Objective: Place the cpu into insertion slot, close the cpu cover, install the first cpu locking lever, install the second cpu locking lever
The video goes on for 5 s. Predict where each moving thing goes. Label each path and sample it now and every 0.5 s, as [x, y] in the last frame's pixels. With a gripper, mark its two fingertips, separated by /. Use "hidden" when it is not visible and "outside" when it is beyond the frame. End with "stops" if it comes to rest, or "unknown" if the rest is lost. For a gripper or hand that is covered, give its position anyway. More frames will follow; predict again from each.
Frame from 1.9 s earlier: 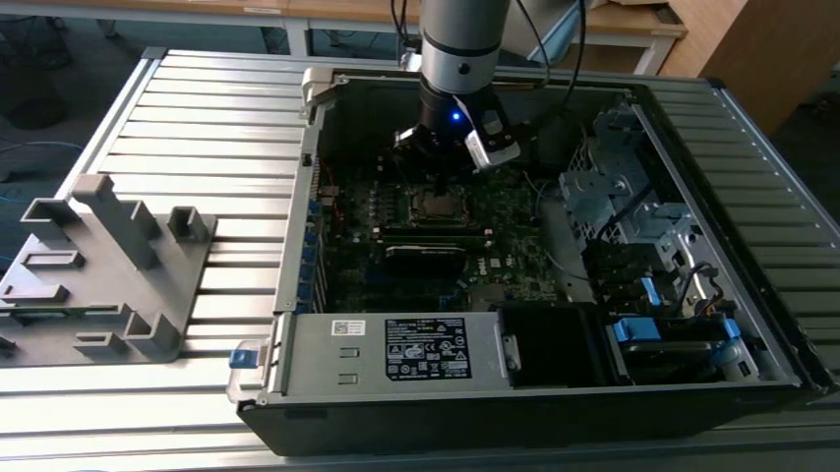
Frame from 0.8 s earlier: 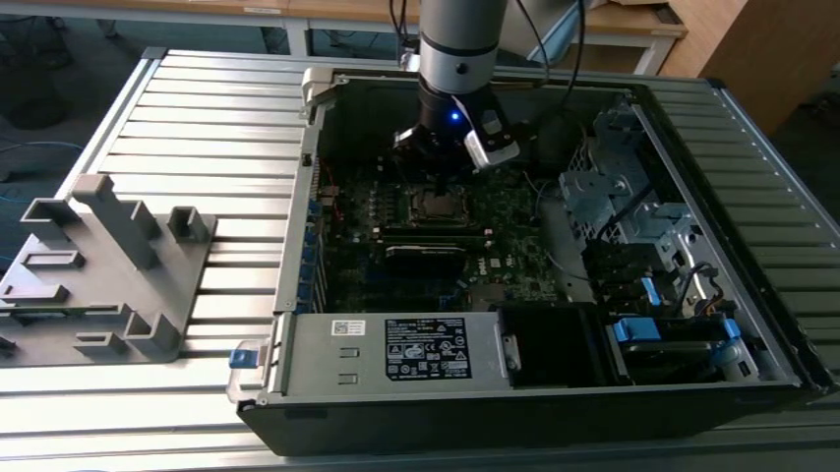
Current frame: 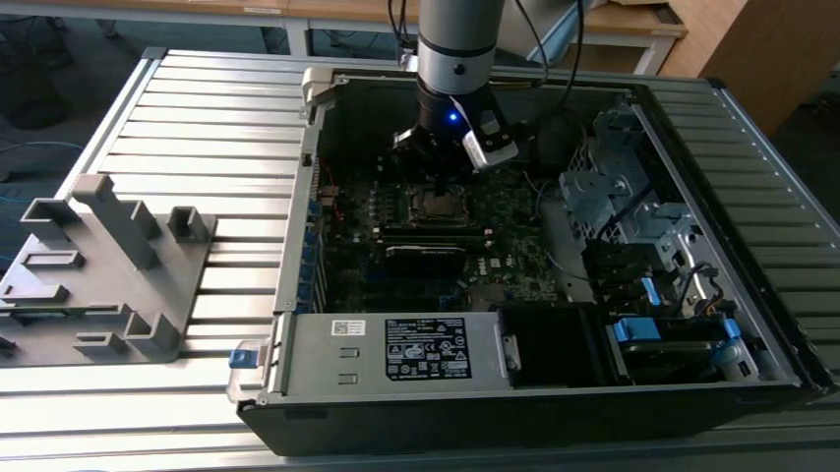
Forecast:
gripper: [442, 193]/[442, 193] [442, 193]/[442, 193] [442, 193]/[441, 193] [435, 196]/[434, 196] [428, 199]/[428, 199] [425, 202]/[425, 202] stops

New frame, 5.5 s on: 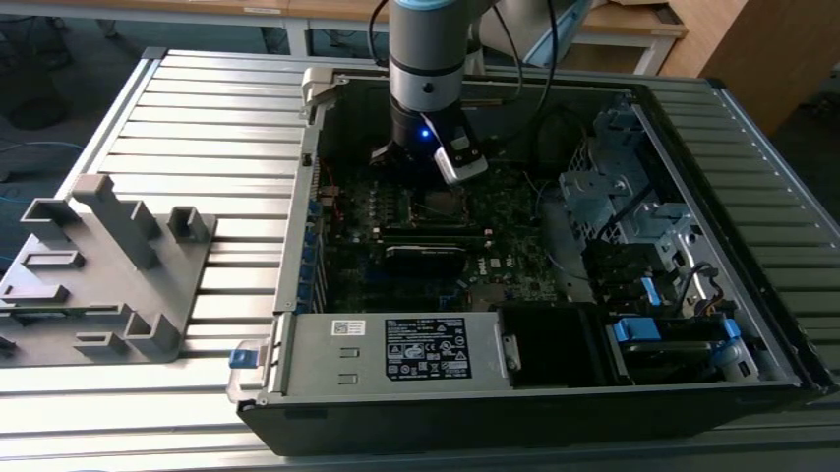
gripper: [423, 206]/[423, 206] [423, 202]/[423, 202] [424, 198]/[423, 198] [427, 198]/[426, 198] [439, 198]/[438, 198] [446, 197]/[446, 197] [447, 197]/[447, 197] [448, 197]/[447, 197] [448, 197]/[447, 197] [448, 194]/[448, 194] [449, 187]/[449, 187]

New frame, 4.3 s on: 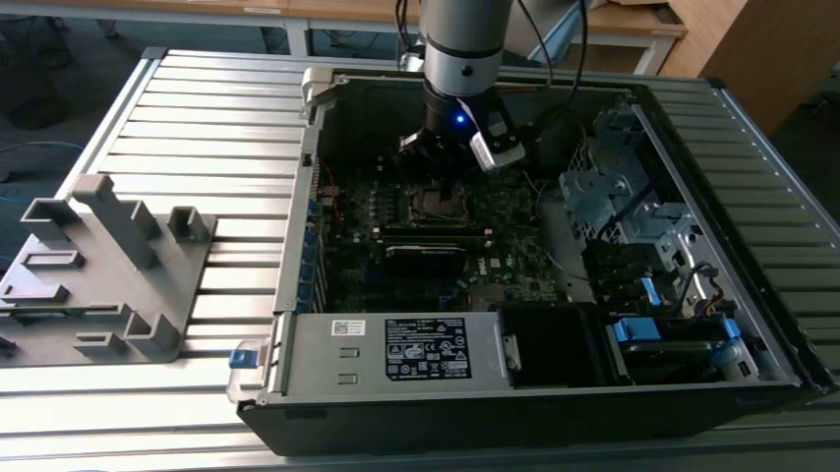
gripper: [448, 196]/[447, 196] [449, 190]/[448, 190] [449, 184]/[449, 184] [450, 182]/[449, 182] [448, 182]/[448, 182] [434, 183]/[434, 183] [421, 183]/[420, 183] [413, 184]/[412, 184] [410, 178]/[410, 178] [403, 176]/[403, 176] [397, 173]/[397, 173]

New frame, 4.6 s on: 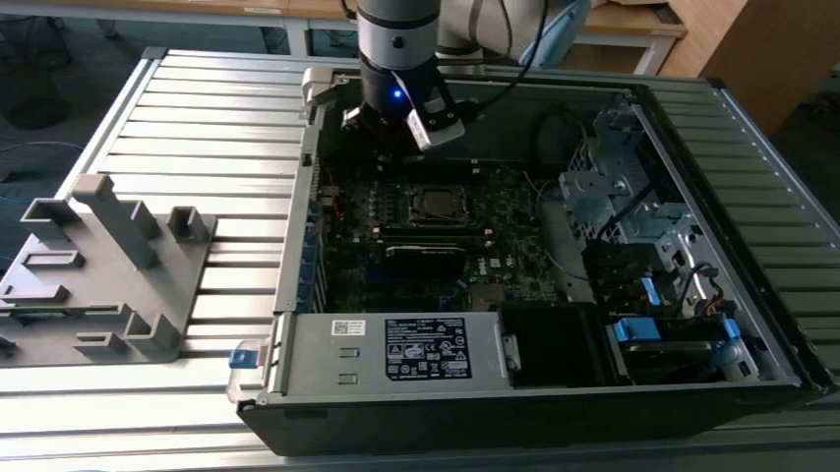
gripper: [402, 176]/[401, 176] [396, 172]/[396, 172] [394, 171]/[393, 171] [389, 170]/[389, 170] [388, 168]/[387, 168] [386, 164]/[385, 164] [385, 163]/[385, 163] [386, 162]/[385, 162] [389, 162]/[388, 162] [393, 161]/[393, 161] [400, 161]/[399, 161]

